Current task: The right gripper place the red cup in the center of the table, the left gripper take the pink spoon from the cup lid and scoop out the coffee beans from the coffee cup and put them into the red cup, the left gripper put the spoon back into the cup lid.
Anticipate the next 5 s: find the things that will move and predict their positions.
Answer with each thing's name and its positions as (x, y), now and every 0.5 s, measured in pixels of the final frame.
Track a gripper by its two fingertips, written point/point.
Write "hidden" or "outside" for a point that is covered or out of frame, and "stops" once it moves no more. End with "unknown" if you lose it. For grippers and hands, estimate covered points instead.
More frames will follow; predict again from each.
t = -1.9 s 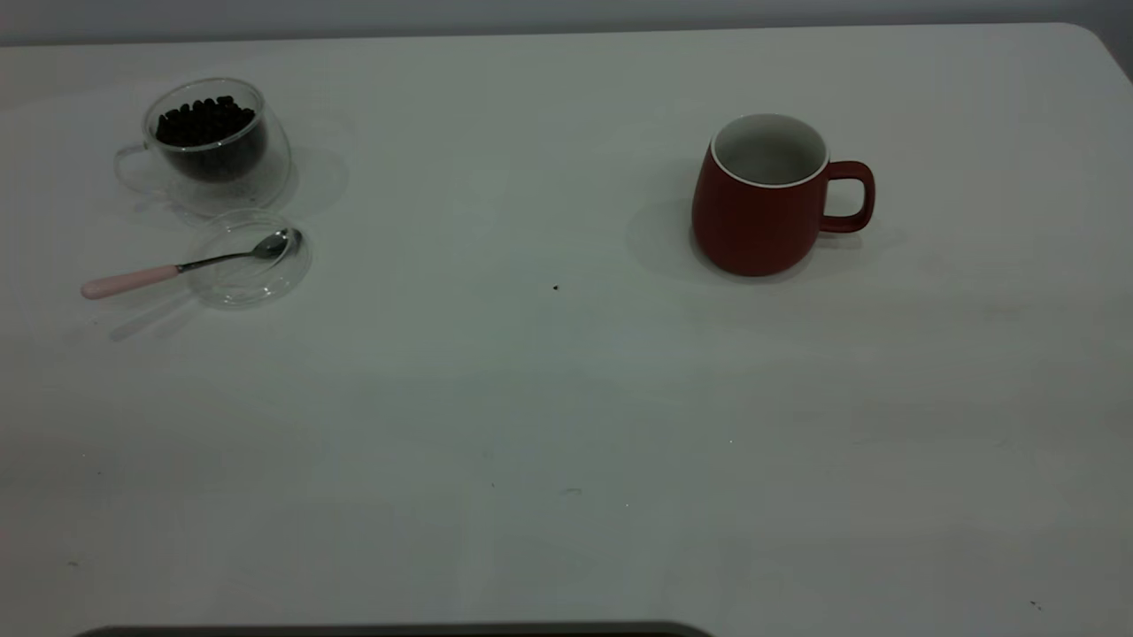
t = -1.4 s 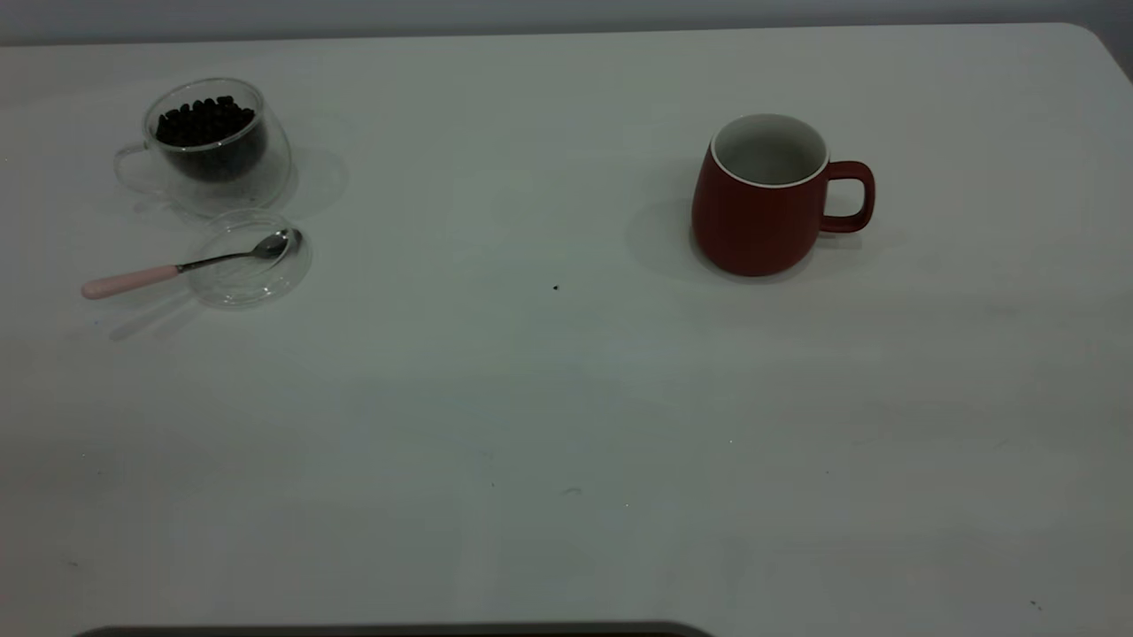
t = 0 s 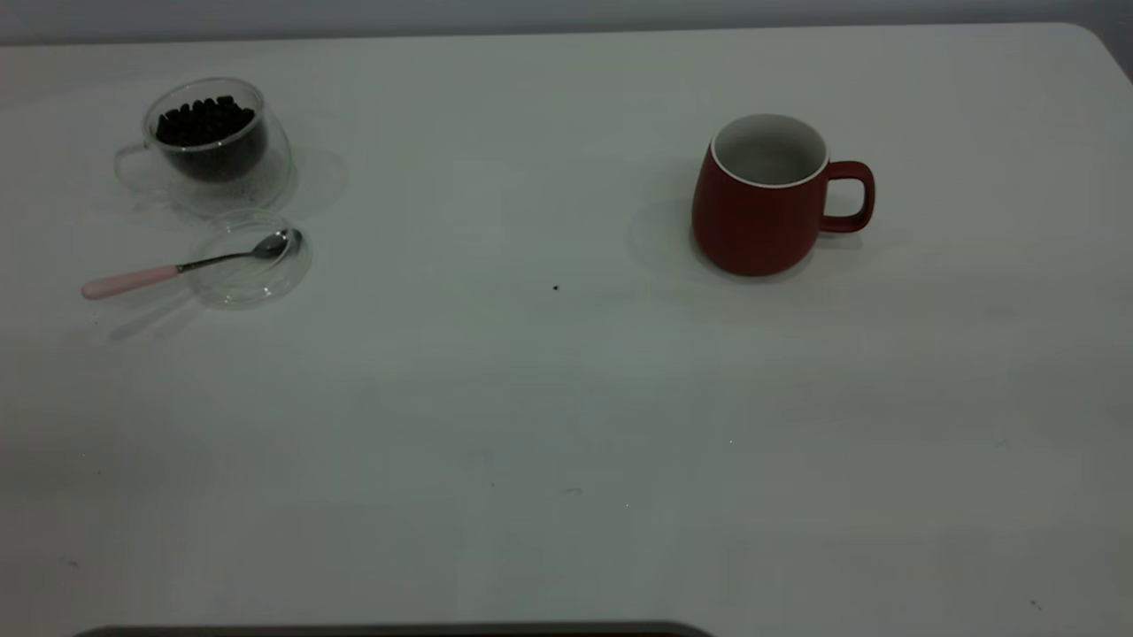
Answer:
red cup: (772, 195) (772, 195) (772, 195) (772, 195) (705, 184) (575, 181) (549, 182) stops
robot's right gripper: outside outside (1004, 92)/(1048, 46) (880, 194)/(890, 139) (773, 235)/(787, 185) (599, 212)/(615, 159) (640, 181)/(680, 158) outside outside outside outside

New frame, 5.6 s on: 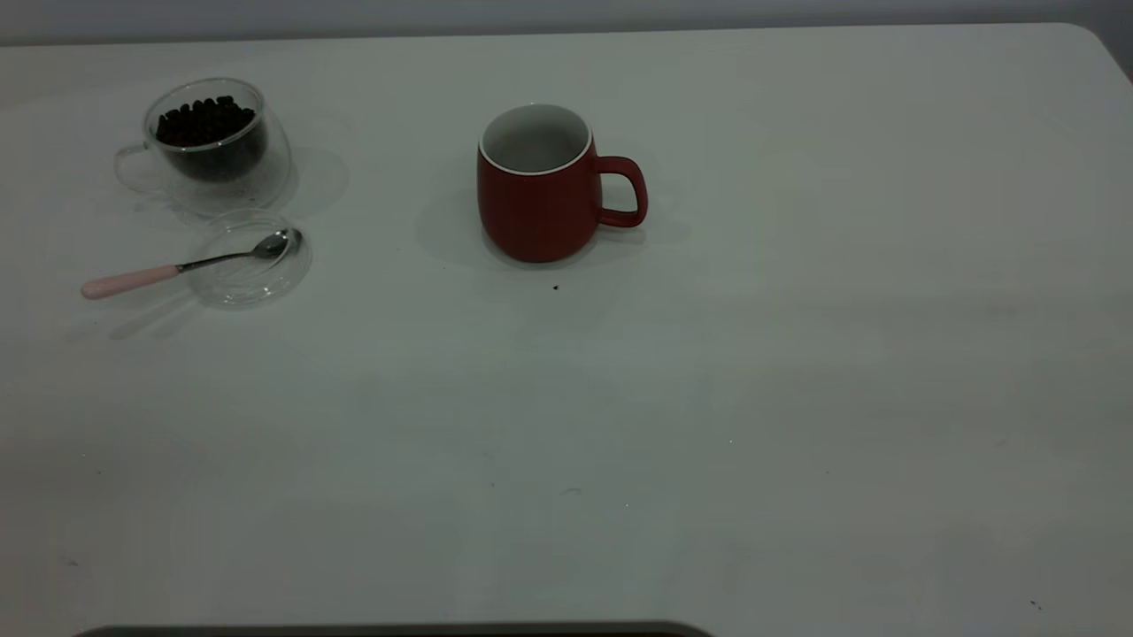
robot's left gripper: outside outside outside outside outside outside outside outside/(6, 280) (24, 348)/(42, 290) (92, 340)/(109, 285) (107, 324)/(125, 270)

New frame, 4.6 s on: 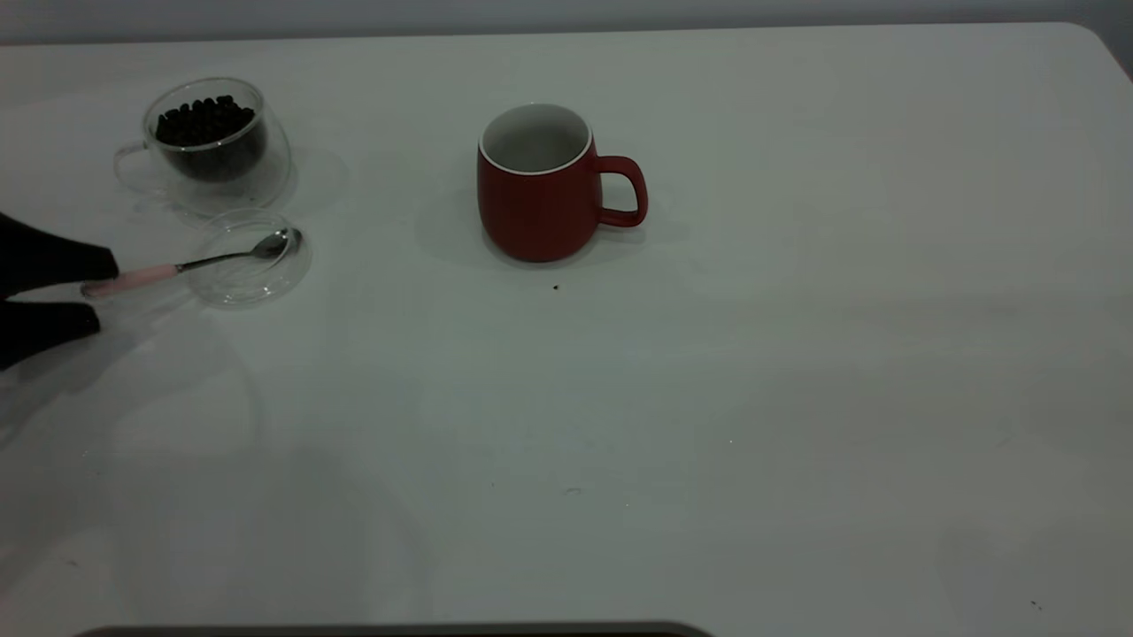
pink-handled spoon: (189, 265) (189, 265) (189, 265) (189, 265) (189, 265) (184, 256) (175, 241) (123, 115) (79, 41) (92, 93) (109, 106)
robot's left gripper: (100, 327)/(118, 272) (110, 330)/(128, 275) (111, 325)/(127, 274) (134, 312)/(150, 265) (140, 311)/(153, 275) (132, 286)/(136, 274) (134, 291)/(137, 279) (61, 121)/(62, 107) outside (33, 112)/(37, 103) (79, 116)/(84, 109)

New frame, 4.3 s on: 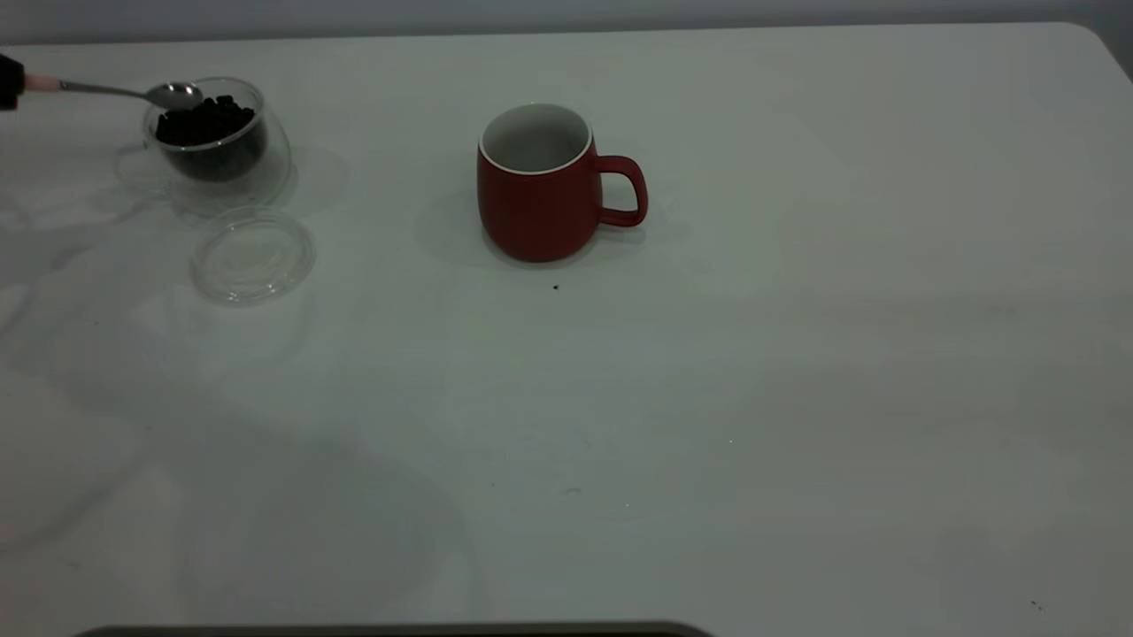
pink-handled spoon: (85, 87) (102, 100) (119, 113) (136, 127) (138, 129) (119, 112) (109, 92) (168, 78) (282, 69) (378, 69) (426, 93)
robot's left gripper: (17, 94)/(22, 84) (72, 119)/(77, 112) (77, 117)/(83, 110) (80, 133)/(85, 124) (82, 134)/(87, 124) (70, 111)/(74, 99) (40, 121)/(42, 108) (43, 82)/(42, 68) (204, 70)/(205, 56) (338, 77)/(340, 64) (394, 98)/(399, 89)

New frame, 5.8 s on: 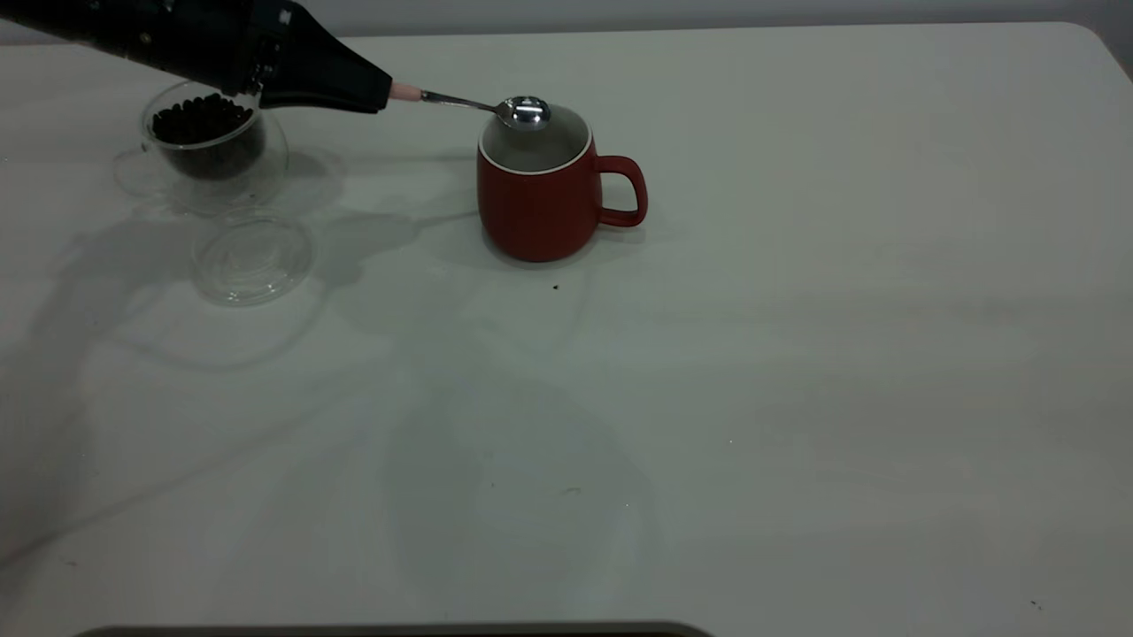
pink-handled spoon: (441, 99) (401, 49) (195, 37) (69, 152) (118, 195) (165, 237) (170, 239) (172, 238) (177, 240) (193, 255) (193, 255)
robot's left gripper: (393, 95)/(398, 91) (341, 22)/(346, 16) (98, 32)/(100, 21) outside (83, 248)/(87, 239) (109, 253)/(112, 244) (113, 261)/(120, 243) (112, 250)/(121, 221) (107, 256)/(121, 217) (7, 195)/(23, 148) outside

